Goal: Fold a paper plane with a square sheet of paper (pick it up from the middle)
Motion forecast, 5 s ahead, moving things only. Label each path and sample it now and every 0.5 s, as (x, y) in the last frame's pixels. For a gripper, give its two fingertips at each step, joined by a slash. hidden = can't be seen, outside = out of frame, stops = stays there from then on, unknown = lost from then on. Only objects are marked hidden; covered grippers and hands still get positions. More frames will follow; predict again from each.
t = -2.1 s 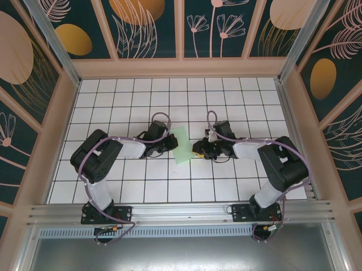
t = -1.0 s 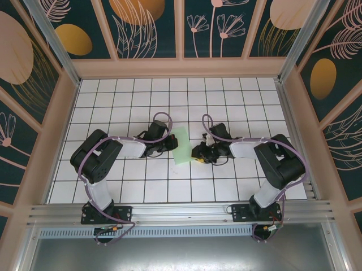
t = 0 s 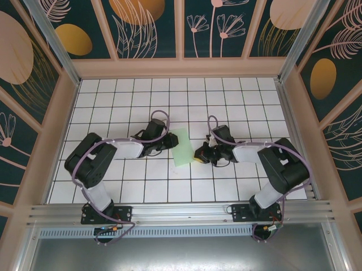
robot's left gripper: (174, 141)/(177, 141) (172, 145)/(173, 145) (172, 147)/(173, 146) (172, 137)/(172, 137) (170, 142)/(171, 142) stops
robot's right gripper: (194, 157)/(194, 157) (189, 159)/(189, 159) (181, 153)/(181, 153) (178, 153)/(178, 153) (176, 151)/(176, 151) stops

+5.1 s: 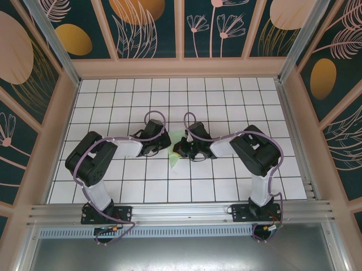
robot's left gripper: (168, 142)/(169, 141) (168, 142)/(169, 141) (165, 141)/(167, 140) (159, 139)/(160, 138) (170, 147)/(171, 146) stops
robot's right gripper: (173, 151)/(173, 151) (174, 151)/(174, 151) (172, 150)/(174, 151) (173, 150)/(175, 151) (175, 151)/(175, 151) (175, 151)/(175, 152) (178, 148)/(178, 148) (182, 150)/(183, 150) (192, 143)/(193, 143) (182, 147)/(182, 147) (196, 140)/(196, 140)

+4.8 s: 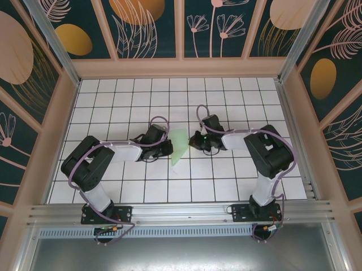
robot's left gripper: (170, 150)/(171, 150) (171, 149)/(171, 149) (171, 149)/(171, 149) (175, 150)/(175, 150) (179, 156)/(179, 156) (177, 158)/(177, 158) (171, 164)/(172, 164) (177, 153)/(178, 153) (178, 158)/(178, 158) (169, 167)/(169, 167) (177, 159)/(177, 159)
robot's right gripper: (190, 144)/(190, 144) (182, 145)/(183, 145) (182, 149)/(182, 149) (182, 149)/(182, 149) (182, 149)/(182, 149) (182, 149)/(183, 149) (183, 149)/(183, 149) (183, 149)/(183, 149) (183, 149)/(183, 149) (183, 149)/(183, 149) (186, 150)/(186, 151)

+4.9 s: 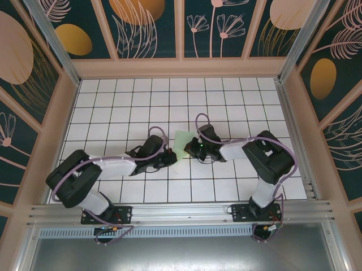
robot's left gripper: (176, 159)/(176, 159) (176, 161)/(176, 161) (176, 161)/(176, 161) (176, 161)/(176, 161) (176, 161)/(176, 161) (177, 148)/(183, 147) (175, 149)/(178, 149) stops
robot's right gripper: (186, 150)/(186, 151) (187, 150)/(187, 150) (180, 153)/(180, 153) (181, 154)/(181, 155) (202, 144)/(202, 144) (198, 140)/(205, 145) (193, 140)/(201, 147) (189, 145)/(196, 152) (188, 144)/(195, 151) (186, 145)/(191, 150) (187, 146)/(189, 149)

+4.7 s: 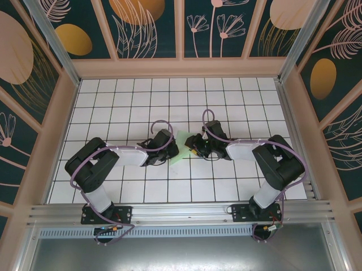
light green folded paper: (183, 145) (187, 143) (190, 140) (192, 139) (193, 140) (193, 140) (194, 141) (195, 141) (195, 141) (194, 143) (193, 144)
robot's left gripper: (174, 151)/(176, 150) (171, 147)/(176, 145) (162, 138)/(177, 135) (165, 133)/(181, 138) (169, 136)/(183, 144) (182, 142)/(191, 152) (187, 144)/(191, 150) (189, 145)/(190, 147) stops
robot's right gripper: (185, 144)/(190, 149) (187, 147)/(188, 148) (193, 141)/(193, 141) (196, 137)/(196, 137) (195, 141)/(195, 141) (196, 142)/(196, 142) (196, 141)/(196, 141) (194, 139)/(197, 144) (201, 129)/(207, 137) (197, 137)/(202, 142) (192, 140)/(197, 145)

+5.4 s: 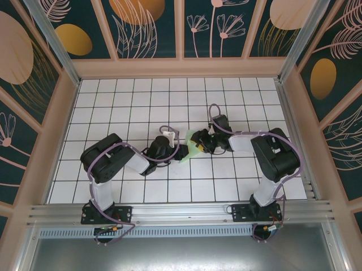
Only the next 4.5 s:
robot's left gripper: (188, 148)/(189, 148) (185, 148)/(189, 147) (184, 143)/(187, 142) (188, 147)/(190, 147) (186, 148)/(188, 148) stops

